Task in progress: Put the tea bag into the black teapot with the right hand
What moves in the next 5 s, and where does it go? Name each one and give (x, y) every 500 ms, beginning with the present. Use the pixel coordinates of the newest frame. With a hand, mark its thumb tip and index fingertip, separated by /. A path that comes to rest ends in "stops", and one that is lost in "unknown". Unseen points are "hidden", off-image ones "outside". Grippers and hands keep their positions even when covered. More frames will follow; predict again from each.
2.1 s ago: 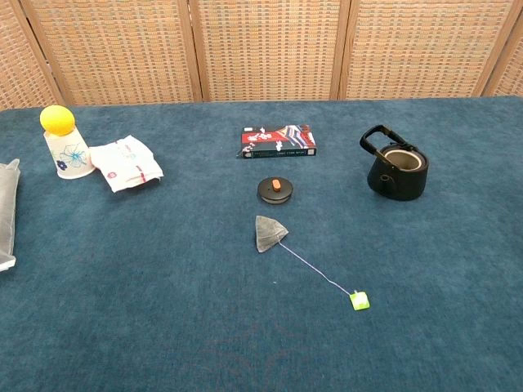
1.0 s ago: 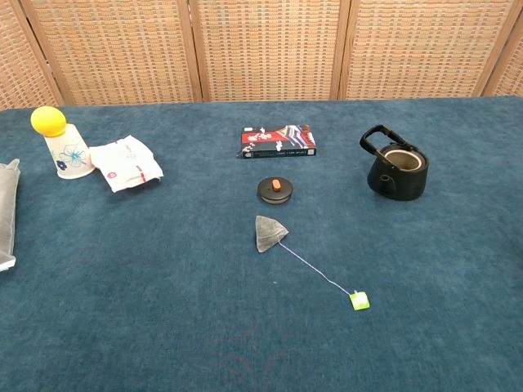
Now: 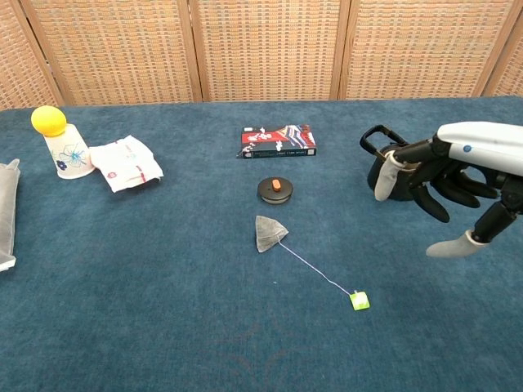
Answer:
right robot hand: (429, 252)/(380, 198) (392, 281)/(362, 245) (376, 294)/(359, 272) (368, 301)/(355, 282) (367, 307)/(355, 289) (366, 312)/(355, 294) (364, 310)/(356, 294) (362, 308)/(357, 294) (361, 306)/(359, 292) (367, 283)/(366, 271) (377, 207)/(378, 199)

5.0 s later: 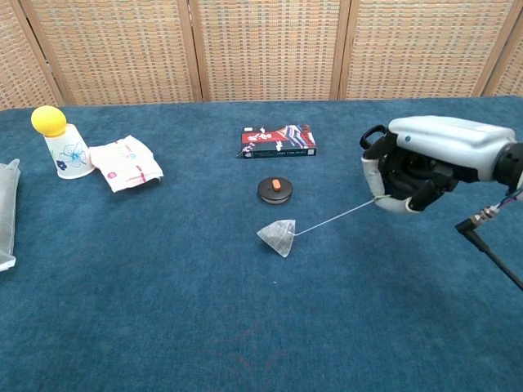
tea bag with green tag: (279, 236) (376, 226) (393, 185) (431, 162) (423, 153) (414, 154) (406, 157) stops
right robot hand: (378, 202)/(379, 194) (405, 129)/(406, 122) (431, 88)/(434, 80) (452, 60)/(455, 52) (451, 59)/(454, 51) (449, 66)/(452, 59) (447, 99)/(449, 92) (423, 149)/(425, 143) (409, 176)/(384, 158) (421, 167)/(391, 147) (420, 139)/(409, 150)

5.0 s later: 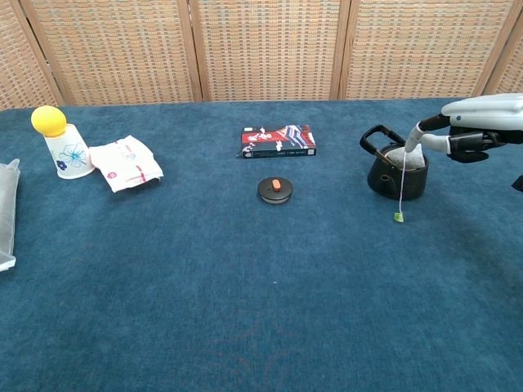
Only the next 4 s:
right robot hand: (420, 139)/(409, 150) (428, 140)/(419, 153) (416, 149)/(408, 160) (408, 153)/(400, 164) (410, 154)/(403, 165) (412, 152)/(405, 161) (415, 140)/(407, 149) (458, 100)/(440, 107) (507, 89)/(495, 88)

